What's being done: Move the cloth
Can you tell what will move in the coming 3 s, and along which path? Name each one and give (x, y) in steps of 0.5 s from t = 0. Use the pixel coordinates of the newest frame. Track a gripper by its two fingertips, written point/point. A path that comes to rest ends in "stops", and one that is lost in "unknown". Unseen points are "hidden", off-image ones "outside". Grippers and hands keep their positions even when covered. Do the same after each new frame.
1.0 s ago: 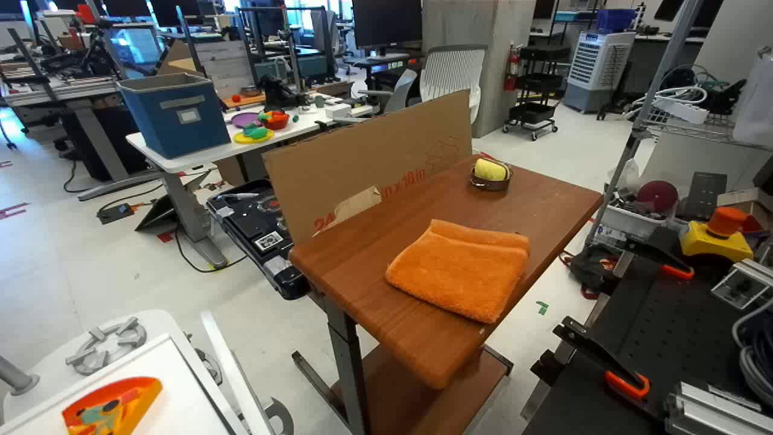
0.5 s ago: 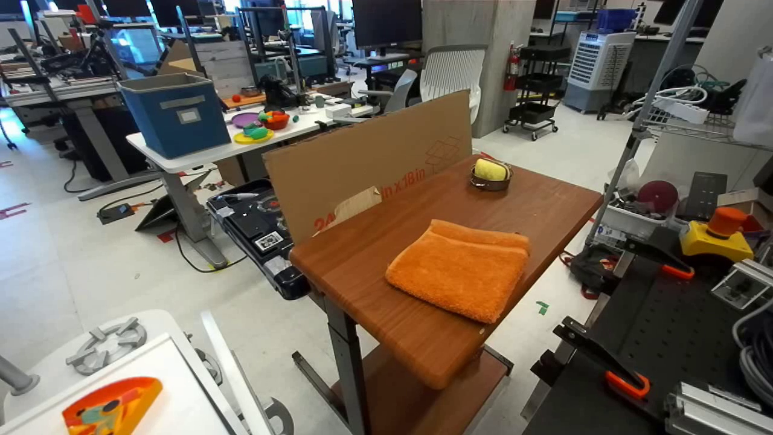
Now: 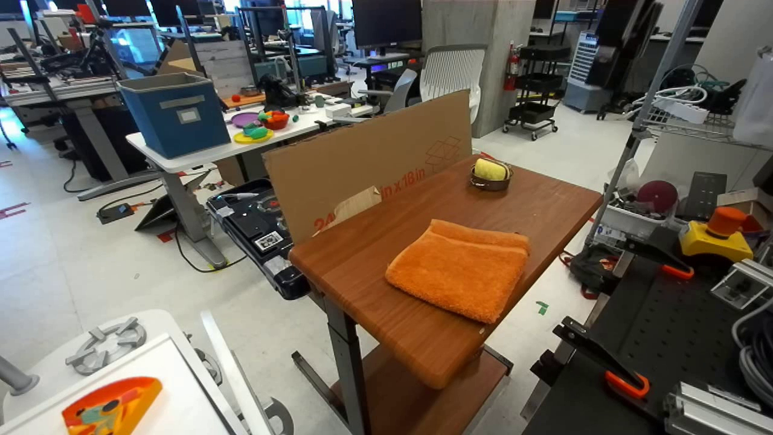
orange cloth: (460, 268) (460, 268) (460, 268) (458, 267) (481, 238) (516, 204) (517, 215)
gripper: (611, 88)/(598, 85) (547, 173)/(529, 187) (526, 231)/(506, 256) (506, 252)/(486, 280) (523, 238)/(503, 263) (558, 193)/(537, 216) (554, 198)/(536, 224)

